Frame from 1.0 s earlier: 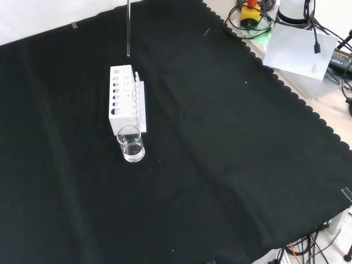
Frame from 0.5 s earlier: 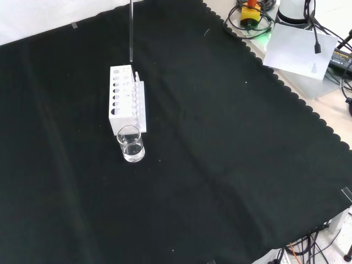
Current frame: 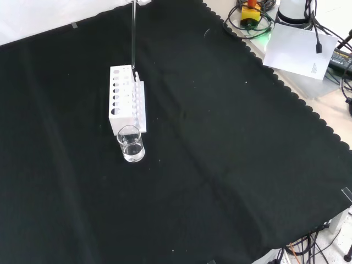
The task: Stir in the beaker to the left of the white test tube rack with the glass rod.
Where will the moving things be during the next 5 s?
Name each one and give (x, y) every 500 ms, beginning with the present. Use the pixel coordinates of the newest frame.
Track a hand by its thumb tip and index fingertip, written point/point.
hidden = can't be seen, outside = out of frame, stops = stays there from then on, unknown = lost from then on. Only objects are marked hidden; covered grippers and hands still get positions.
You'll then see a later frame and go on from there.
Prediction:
glass stirring rod: (134, 24) (137, 45) (134, 62) (132, 80) (127, 97) (126, 106) (126, 115) (125, 119) (123, 110) (131, 110) (128, 115)
five-fingered robot hand: (139, 2)/(131, 0) (142, 16)/(134, 15) (139, 35)/(130, 34) (136, 53)/(126, 53) (129, 70)/(121, 72) (128, 83)/(120, 85) (128, 93)/(119, 96) (126, 99)/(117, 102) (125, 88)/(116, 92) (134, 92)/(125, 94) (131, 96)/(122, 99)

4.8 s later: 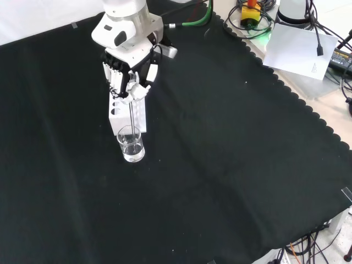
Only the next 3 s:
glass stirring rod: (131, 114) (124, 116) (133, 108) (126, 121) (128, 111) (134, 109) (128, 113)
five-fingered robot hand: (135, 96)/(126, 100) (126, 96)/(117, 99) (136, 90)/(127, 92) (128, 102)/(119, 105) (130, 91)/(121, 94) (137, 92)/(128, 95) (130, 94)/(121, 96)

